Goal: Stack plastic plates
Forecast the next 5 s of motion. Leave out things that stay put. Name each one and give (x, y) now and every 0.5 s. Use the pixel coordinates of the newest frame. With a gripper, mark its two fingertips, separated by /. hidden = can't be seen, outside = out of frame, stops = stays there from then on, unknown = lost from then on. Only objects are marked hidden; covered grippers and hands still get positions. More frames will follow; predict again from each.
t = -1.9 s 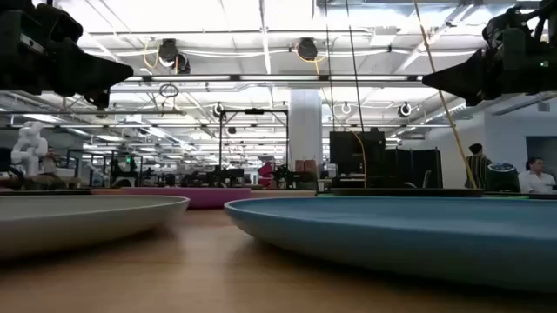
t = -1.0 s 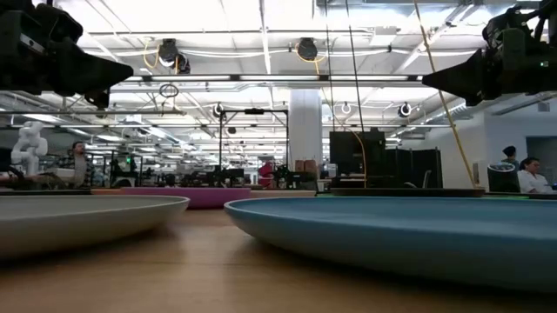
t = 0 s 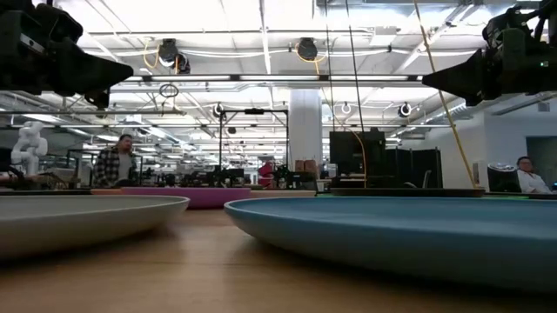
robot's left gripper: (132, 71)/(130, 70) (131, 71)/(130, 70) (131, 71)/(130, 70) (131, 71)/(130, 70) (132, 71)/(130, 69) (132, 50)/(130, 47) (133, 45)/(131, 42) (133, 45)/(131, 42) (135, 41)/(133, 38) (137, 45)/(136, 42) (137, 46)/(136, 44)
robot's right gripper: (426, 91)/(426, 91) (426, 91)/(426, 91) (426, 91)/(426, 91) (426, 91)/(426, 91) (426, 89)/(426, 89) (427, 52)/(427, 53) (377, 40)/(377, 40) (310, 29)/(310, 30) (234, 30)/(234, 31) (198, 75)/(199, 76) (222, 105)/(222, 105)

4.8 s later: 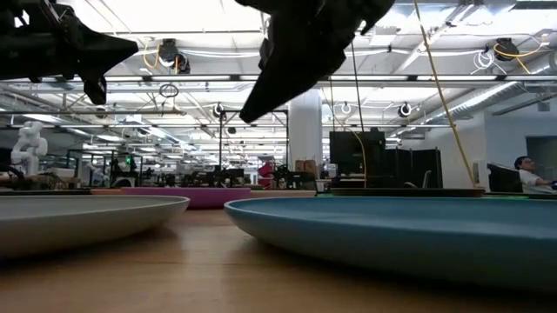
blue plastic plate: (444, 238) (444, 238) (444, 238) (444, 238) (444, 238) (444, 238) (429, 216) (412, 204) (383, 228) (275, 173) (180, 181)
off-white plastic plate: (44, 224) (44, 224) (44, 224) (44, 224) (44, 224) (44, 224) (44, 224) (41, 224) (30, 224) stops
robot's right gripper: (234, 117)/(234, 117) (211, 95)/(211, 95) (329, 153)/(328, 153) (319, 164)/(309, 161) (292, 199)/(283, 197) (292, 200)/(284, 199) (290, 222)/(282, 219) (288, 220)/(285, 219) (315, 180)/(315, 180) (286, 106)/(286, 106) (220, 129)/(220, 130)

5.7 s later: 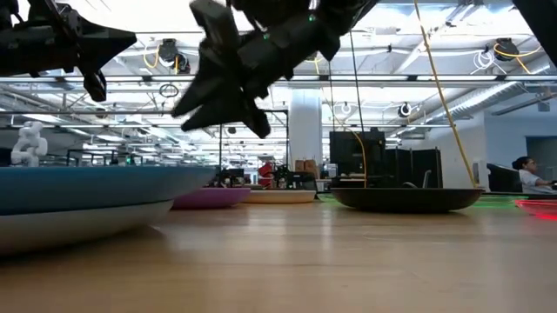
blue plastic plate: (48, 191) (35, 201) (30, 205) stops
black plastic plate: (406, 199) (406, 199) (406, 199) (406, 199) (406, 199) (406, 199) (406, 199) (362, 171) (289, 123) (210, 87) (113, 96)
robot's left gripper: (136, 37)/(135, 34) (137, 43)/(136, 41) outside outside outside outside stops
robot's right gripper: (171, 115)/(180, 127) (242, 140)/(245, 144) (307, 119)/(306, 123) (302, 73)/(304, 76) (357, 137)/(362, 137) (366, 159)/(376, 164) (372, 211)/(380, 208) (361, 206)/(364, 205) (297, 124)/(297, 124) (172, 45)/(172, 45) (68, 2)/(69, 3)

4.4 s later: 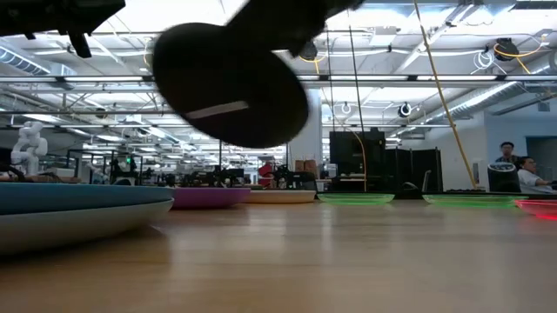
black plastic plate: (230, 85) (132, 94) (59, 129) (27, 175) (22, 186) (26, 190) stops
robot's left gripper: (125, 2)/outside (125, 2)/outside (125, 0)/outside outside (125, 0)/outside (140, 5)/(139, 2) (182, 27)/(182, 25) (199, 89)/(200, 88) (205, 142)/(205, 142) (196, 172)/(196, 172) (204, 171)/(204, 170)
robot's right gripper: (202, 46)/(203, 46) (89, 18)/(89, 19) outside outside (193, 84)/(194, 89) (300, 70)/(299, 72) (347, 37)/(346, 38) (368, 25)/(367, 26) (373, 34)/(371, 35) (376, 40)/(374, 41) (377, 42)/(375, 43)

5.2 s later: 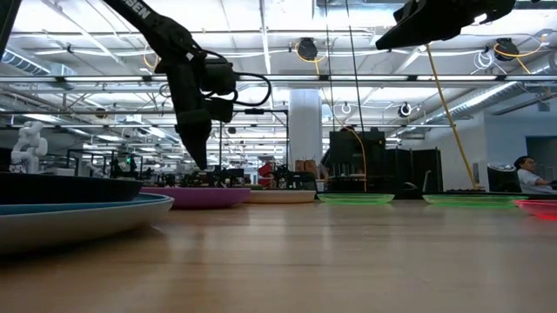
purple plastic plate: (185, 197) (185, 197) (185, 197) (185, 197) (185, 197) (184, 188) (168, 138) (151, 89) (122, 53) (55, 81) (37, 149)
robot's left gripper: (205, 171)/(206, 170) (205, 171)/(206, 170) (206, 171)/(207, 169) (208, 171)/(209, 169) (206, 197)/(205, 198) (206, 202)/(204, 203) (201, 196)/(201, 196) (194, 121)/(194, 121) (143, 76)/(143, 75) (94, 106)/(92, 105) (82, 136)/(79, 135)

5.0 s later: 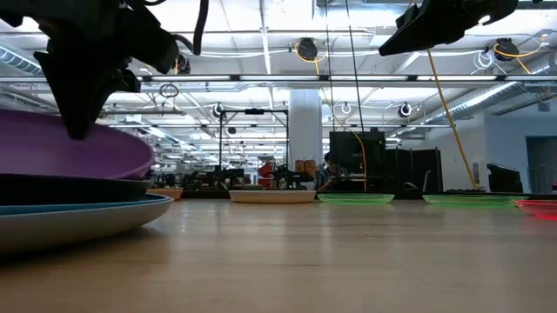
purple plastic plate: (37, 149) (37, 167) stops
orange plastic plate: (137, 195) (137, 195) (137, 195) (137, 195) (137, 195) (137, 195) (137, 195) (137, 195) (137, 195) (138, 189) (144, 164)
robot's left gripper: (82, 136)/(79, 135) (94, 139)/(84, 136) (127, 143)/(117, 143) (161, 147)/(155, 149) (174, 156)/(173, 158) (175, 160)/(175, 160) (169, 173)/(172, 172) (152, 187)/(157, 188) (154, 199)/(160, 201) (158, 203)/(158, 203) (162, 150)/(162, 150)
robot's right gripper: (380, 49)/(379, 50) (380, 49)/(379, 50) (380, 48)/(379, 50) (380, 51)/(378, 52) (352, 53)/(351, 53) (355, 36)/(355, 36) (357, 40)/(356, 40) stops

